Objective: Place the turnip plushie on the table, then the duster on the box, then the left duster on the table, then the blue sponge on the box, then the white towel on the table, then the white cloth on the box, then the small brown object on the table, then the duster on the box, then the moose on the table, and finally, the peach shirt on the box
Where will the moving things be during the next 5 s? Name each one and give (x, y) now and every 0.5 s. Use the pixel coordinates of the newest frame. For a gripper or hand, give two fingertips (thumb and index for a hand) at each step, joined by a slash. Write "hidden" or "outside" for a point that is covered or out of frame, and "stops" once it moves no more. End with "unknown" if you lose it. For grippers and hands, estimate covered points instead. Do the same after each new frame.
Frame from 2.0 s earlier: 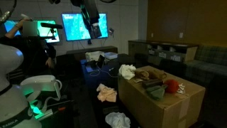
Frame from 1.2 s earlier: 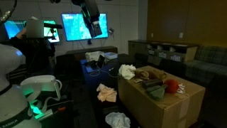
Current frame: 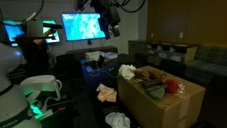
red turnip plushie with green leaves: (165, 89) (165, 89) (165, 89) (165, 89) (165, 89) (165, 89) (165, 89) (165, 89) (167, 90) (170, 92) (170, 92)
human hand on the left: (52, 30)/(55, 31) (59, 31)/(62, 32) (63, 33)/(67, 34) (64, 35)/(68, 36) (64, 38)/(67, 39) (64, 42)/(67, 42) (65, 45)/(68, 45) (66, 46)/(70, 46) (67, 47)/(71, 47) (67, 48)/(70, 48) (65, 46)/(68, 46)
gripper: (118, 36)/(110, 39) (120, 36)/(111, 39) (142, 53)/(130, 54) (161, 60)/(147, 60) (169, 64)/(154, 63) (176, 72)/(161, 69) (177, 80)/(162, 75) (175, 83)/(161, 78) (177, 87)/(162, 81) (182, 89)/(167, 84) (179, 88)/(172, 86)

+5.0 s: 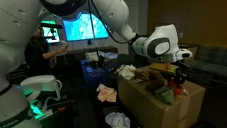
red turnip plushie with green leaves: (170, 92) (178, 91) (185, 90) (191, 108) hidden hidden hidden hidden hidden hidden hidden
human hand on the left: (65, 46)/(68, 46) (55, 43)/(58, 44) (45, 40)/(48, 41) (41, 45)/(45, 46) (43, 53)/(46, 55) (45, 60)/(48, 61) (45, 61)/(48, 63) (43, 59)/(47, 61) (39, 56)/(42, 58) (36, 58)/(39, 60) (35, 62)/(38, 63)
gripper: (179, 88)/(172, 86) (181, 85)/(177, 84) (194, 82)/(190, 81) (206, 98)/(201, 96) (194, 127)/(189, 124) outside outside outside outside outside outside

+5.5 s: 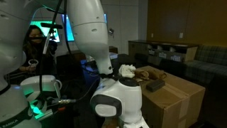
gray block duster: hidden hidden hidden hidden hidden hidden hidden hidden hidden (144, 121) (152, 90)
human hand on the left: (33, 65)/(36, 67) (31, 69)/(35, 71) (32, 71)/(36, 73) (33, 73)/(37, 74) (33, 73)/(37, 74) (34, 69)/(38, 71) (35, 65)/(38, 66) (35, 57)/(38, 59) (38, 47)/(41, 49) (43, 40)/(47, 41) (54, 40)/(57, 41)
gripper: outside outside outside outside outside outside outside outside outside outside/(142, 123) (156, 98)/(150, 93)

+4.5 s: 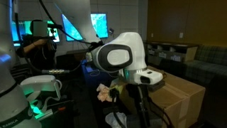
gray block duster: (144, 121) (152, 89) (155, 80) (159, 86) (163, 93) (167, 96) stops
human hand on the left: (44, 39)/(47, 41) (54, 40)/(58, 41) (61, 44)/(65, 45) (62, 47)/(65, 48) (62, 48)/(66, 49) (61, 45)/(65, 46) (60, 42)/(63, 42) (61, 42)/(64, 42) (63, 45)/(66, 45) (63, 46)/(67, 47) (64, 48)/(67, 49)
gripper: outside/(142, 121) (156, 96)/(150, 91) (160, 85)/(153, 82) (165, 90)/(157, 87) (170, 99)/(162, 95) (176, 98)/(162, 93) (179, 91)/(164, 87) (174, 79)/(160, 77) (162, 80)/(149, 76) (158, 83)/(146, 79) (158, 87)/(146, 83)

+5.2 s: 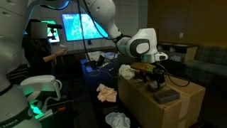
dark gray block duster: (156, 85) (157, 85) (157, 83) (155, 79) (154, 76) (146, 87) hidden hidden hidden hidden hidden
human hand on the left: (64, 49)/(68, 50) (63, 47)/(67, 48) (62, 45)/(65, 46) (55, 41)/(58, 43) (46, 39)/(49, 41) (40, 44)/(44, 46) (40, 54)/(43, 56) (42, 65)/(45, 66) (42, 69)/(46, 71) (44, 70)/(47, 71) (42, 67)/(46, 68)
gripper: (159, 88)/(146, 83) (158, 91)/(146, 87) (155, 89)/(150, 87) (156, 86)/(151, 85) (153, 82)/(149, 81) (144, 92)/(140, 90) (130, 118)/(126, 113) outside outside outside outside

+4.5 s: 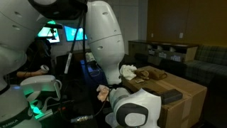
human hand on the left: (44, 70)/(48, 71) (43, 67)/(46, 68) (41, 63)/(45, 65) (41, 59)/(44, 60) (43, 59)/(46, 60) (45, 62)/(49, 63) (47, 65)/(51, 66) (48, 67)/(51, 68) (48, 68)/(51, 69) (48, 70)/(51, 70) (47, 70)/(50, 70)
gripper: outside outside outside outside outside outside/(127, 121) outside/(124, 119) outside/(126, 124) outside/(130, 126) outside outside

